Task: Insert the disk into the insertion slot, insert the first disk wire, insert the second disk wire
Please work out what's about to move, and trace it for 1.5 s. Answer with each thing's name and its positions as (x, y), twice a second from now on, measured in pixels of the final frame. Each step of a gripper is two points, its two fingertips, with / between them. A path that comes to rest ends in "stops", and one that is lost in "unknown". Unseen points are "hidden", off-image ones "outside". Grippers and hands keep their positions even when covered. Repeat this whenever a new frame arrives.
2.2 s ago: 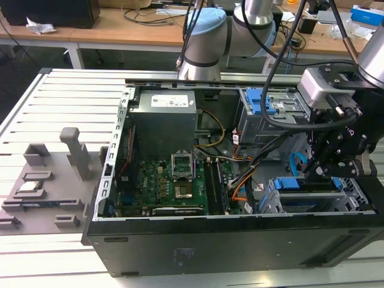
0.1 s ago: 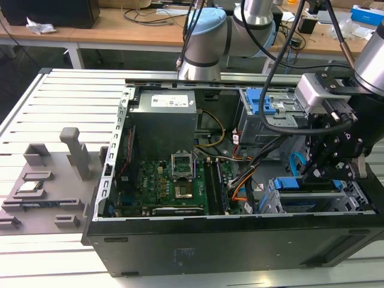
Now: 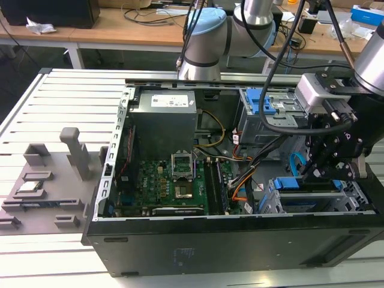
black robot gripper: (301, 181)/(309, 182) (301, 180)/(312, 182) (307, 168)/(319, 170) (313, 157)/(326, 158)

